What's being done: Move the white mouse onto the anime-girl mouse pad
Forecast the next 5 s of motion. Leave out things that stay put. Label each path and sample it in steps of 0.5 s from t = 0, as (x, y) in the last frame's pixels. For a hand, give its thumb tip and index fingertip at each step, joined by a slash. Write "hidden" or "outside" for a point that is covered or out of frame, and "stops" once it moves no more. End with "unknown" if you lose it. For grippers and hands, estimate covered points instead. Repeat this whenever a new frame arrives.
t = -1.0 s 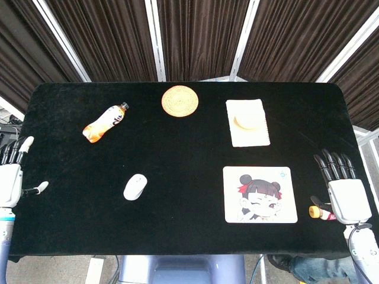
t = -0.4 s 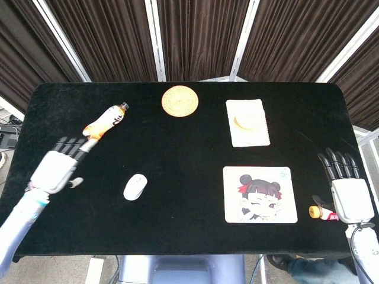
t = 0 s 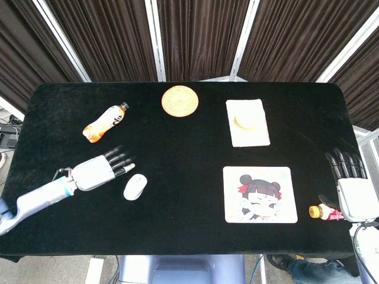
white computer mouse: (135, 187) (135, 187) (137, 188) (150, 184) (176, 179) (188, 179) stops
left robot hand: (122, 174)/(134, 165) (137, 187)/(153, 182) (137, 192)/(152, 192) (147, 186)/(163, 183) (174, 179)/(191, 175) (187, 179)/(208, 174) (176, 163)/(199, 151) (128, 146)/(138, 117) (68, 159)/(60, 114) (46, 169)/(30, 123) (48, 170)/(35, 125)
right robot hand: (319, 195)/(326, 153) (323, 194)/(332, 152) (326, 193)/(336, 151) (326, 193)/(335, 151) (329, 192)/(340, 151) (331, 191)/(344, 149) (330, 192)/(342, 151) (313, 195)/(315, 154) (265, 186)/(254, 156) (213, 172)/(202, 161) (196, 172)/(183, 164)

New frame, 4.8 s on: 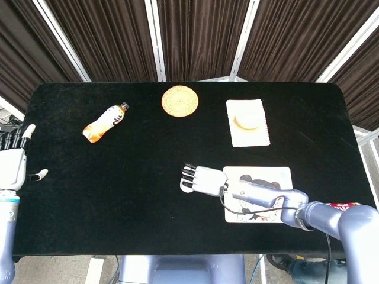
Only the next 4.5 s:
white computer mouse: (189, 179) (189, 179) (189, 179) (188, 180) (189, 177) (227, 176) (255, 187) (261, 193) stops
left robot hand: (47, 170)/(34, 125) (49, 170)/(36, 125) (49, 169)/(37, 125) (48, 169)/(36, 124) (49, 169)/(37, 125) (53, 171)/(43, 126) (57, 172)/(48, 127) (58, 172)/(49, 128) (58, 173)/(48, 128) (53, 182)/(42, 136)
right robot hand: (197, 172)/(185, 164) (195, 171)/(181, 164) (193, 171)/(178, 164) (192, 172)/(177, 168) (195, 170)/(181, 169) (231, 165)/(218, 167) (256, 173)/(245, 178) (257, 179)/(246, 181) (255, 174)/(245, 178) (285, 185)/(279, 164)

